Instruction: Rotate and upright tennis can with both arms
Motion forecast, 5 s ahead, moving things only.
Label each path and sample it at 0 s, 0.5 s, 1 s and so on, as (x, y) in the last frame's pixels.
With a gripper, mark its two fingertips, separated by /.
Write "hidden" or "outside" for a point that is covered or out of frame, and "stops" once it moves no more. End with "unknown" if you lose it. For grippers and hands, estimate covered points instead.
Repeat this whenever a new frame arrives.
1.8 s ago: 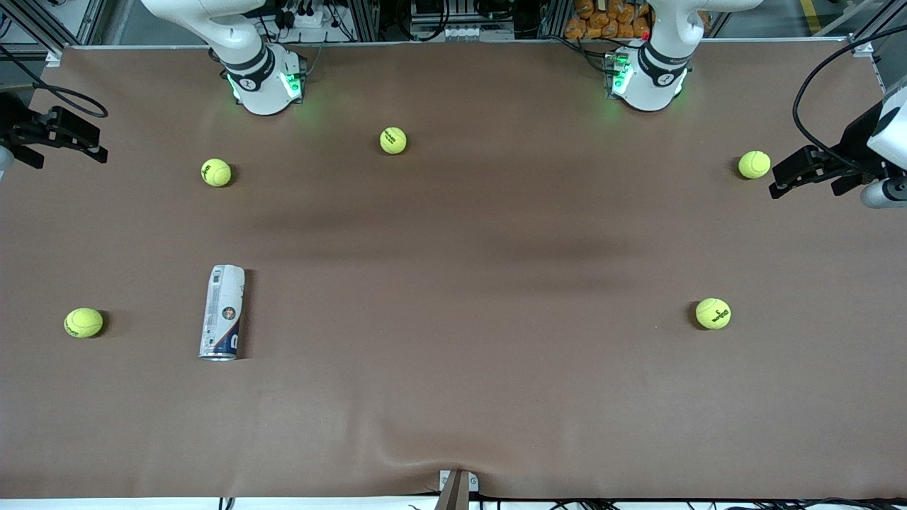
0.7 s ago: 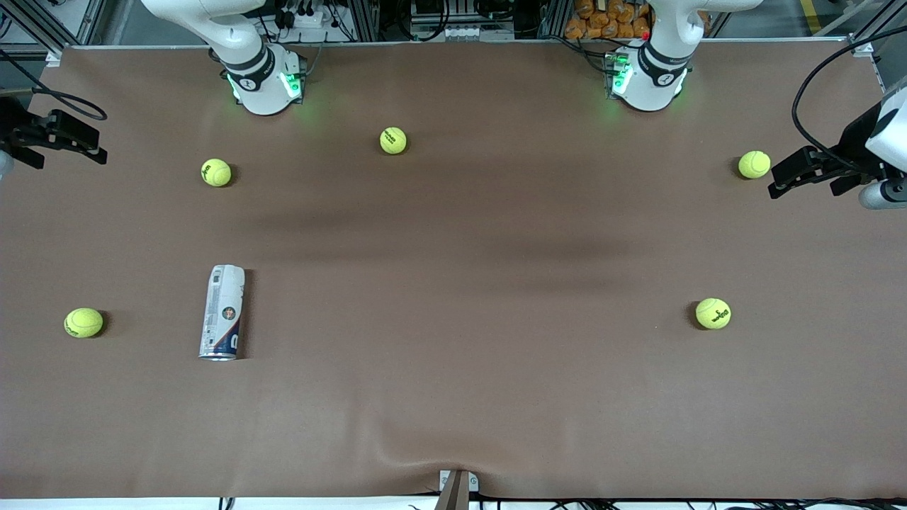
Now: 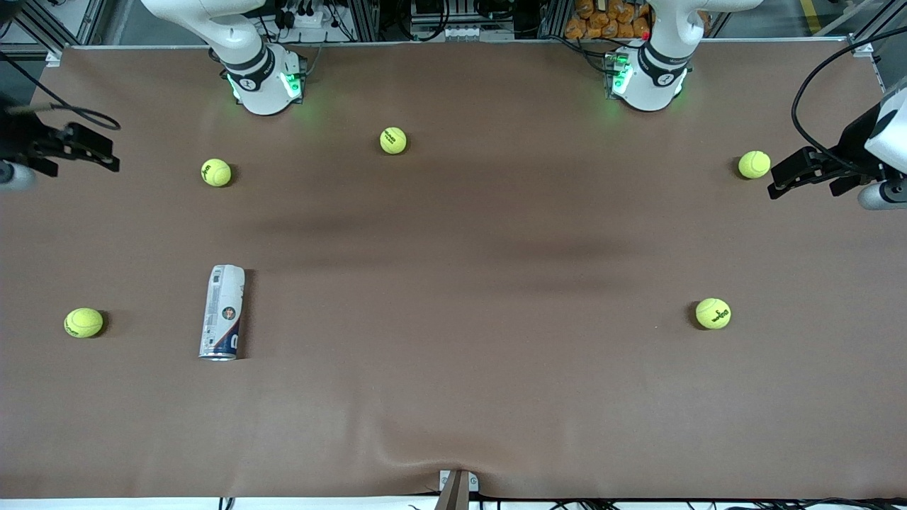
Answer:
white and blue tennis ball can: (222, 312) (222, 312) (222, 312) (222, 312) (222, 312) (222, 312) (265, 309) (319, 305) (373, 301) (431, 272) (468, 250)
robot's right gripper: (59, 171)/(116, 166) (87, 207)/(140, 203) (145, 260)/(190, 257) (181, 298)/(222, 294) (197, 301)/(236, 298) (207, 298)/(244, 295) (211, 299)/(242, 296) (235, 314)/(266, 307) (336, 301)/(365, 284) (406, 276)/(422, 253) (455, 261)/(458, 238)

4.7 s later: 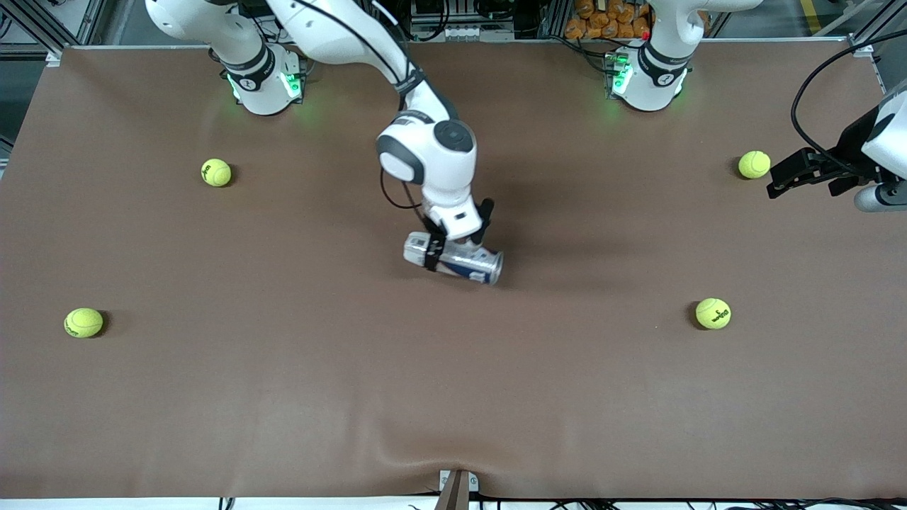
white and blue tennis ball can: (453, 258) (477, 246) stops
robot's left gripper: (772, 194)/(829, 191) (770, 195)/(826, 191) (761, 195)/(815, 193) (715, 205)/(760, 206) (661, 210)/(694, 211) (637, 215)/(660, 220) (610, 225)/(624, 234) (573, 235)/(582, 242) (546, 242)/(557, 247) (526, 246)/(536, 250) (515, 246)/(523, 249)
robot's right gripper: (430, 270)/(440, 247) (463, 257)/(463, 230) (472, 262)/(471, 234) (366, 278)/(395, 242) (143, 275)/(200, 249) (67, 232)/(125, 224) (59, 190)/(112, 190) (73, 183)/(127, 181) (42, 178)/(102, 179) (33, 173)/(93, 174) (32, 173)/(92, 174)

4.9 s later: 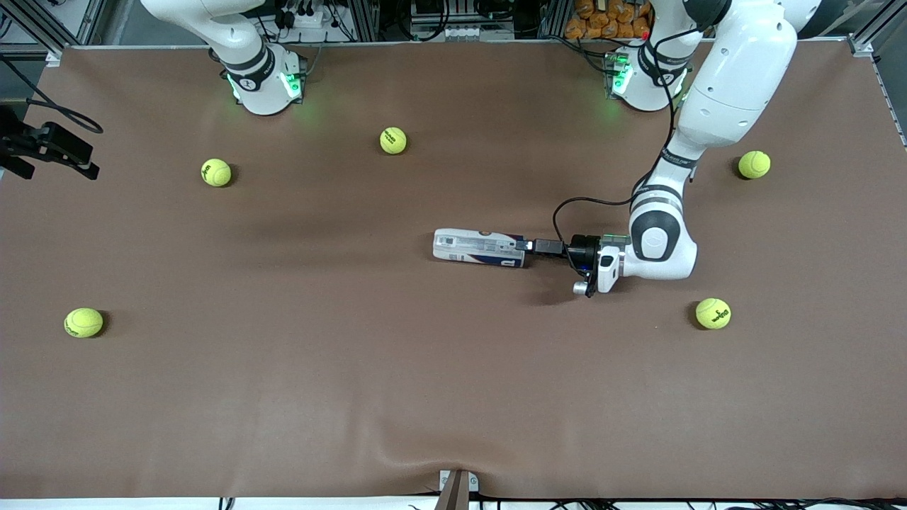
white and blue tennis ball can: (479, 248) (479, 248) (478, 254) (470, 247) (468, 237) (451, 217) (448, 212) (447, 211) (450, 213) stops
robot's left gripper: (516, 246)/(525, 249) (513, 247)/(516, 248) (511, 252)/(512, 252) (496, 246)/(497, 246) (488, 238)/(490, 238) (452, 210)/(455, 209) (434, 194)/(436, 193) (431, 198)/(433, 198) (433, 202)/(435, 202) (435, 205)/(437, 204) (429, 210)/(446, 204)
robot's right gripper: (34, 174)/(94, 174) (30, 173)/(90, 174) (38, 192)/(98, 192) (29, 203)/(90, 204) (19, 202)/(79, 204) stops

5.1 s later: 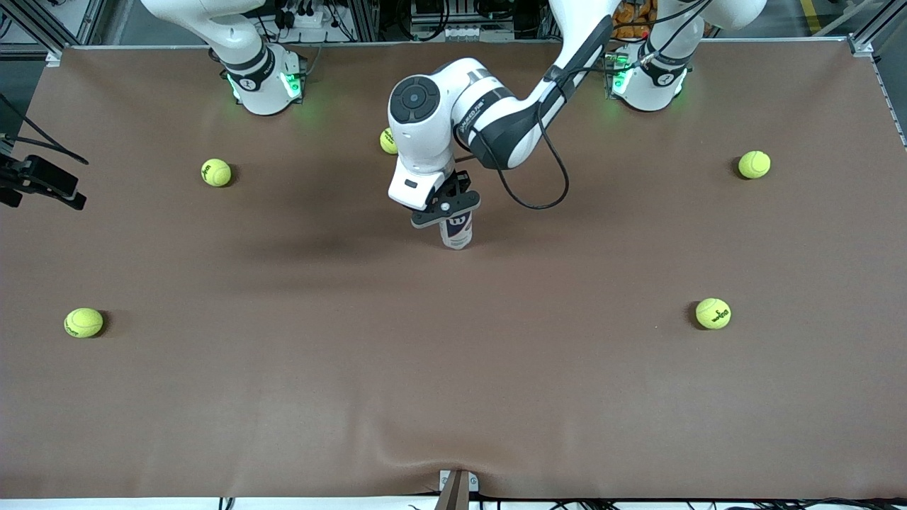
robot's left gripper: (429, 210)/(446, 204) (417, 208)/(447, 198) (430, 217)/(474, 204) (468, 230)/(516, 217) (521, 240)/(571, 227) (600, 251)/(652, 240) (680, 253)/(734, 243) (725, 221)/(778, 212) (731, 173)/(784, 165) (755, 189)/(808, 179) (764, 198)/(817, 188)
robot's right gripper: (21, 201)/(80, 204) (21, 201)/(81, 204) (23, 202)/(82, 204) (23, 202)/(82, 204) (24, 202)/(83, 204) (27, 201)/(86, 201) (36, 192)/(95, 186) (37, 191)/(96, 185) (38, 190)/(98, 184) (33, 195)/(93, 189) (32, 195)/(93, 189)

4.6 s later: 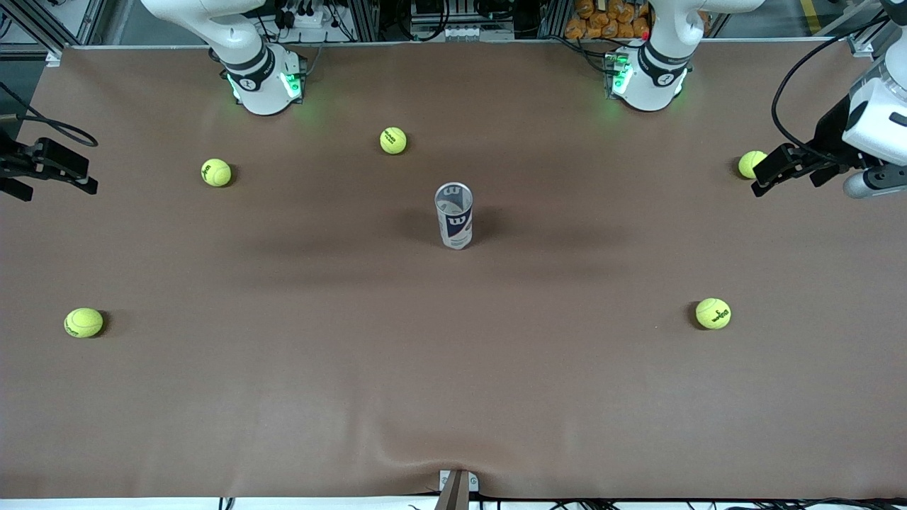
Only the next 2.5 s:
robot's left gripper: (757, 192)/(811, 182) (769, 199)/(822, 188) (770, 198)/(826, 188) (796, 203)/(852, 193) (791, 199)/(846, 192) (788, 199)/(844, 193)

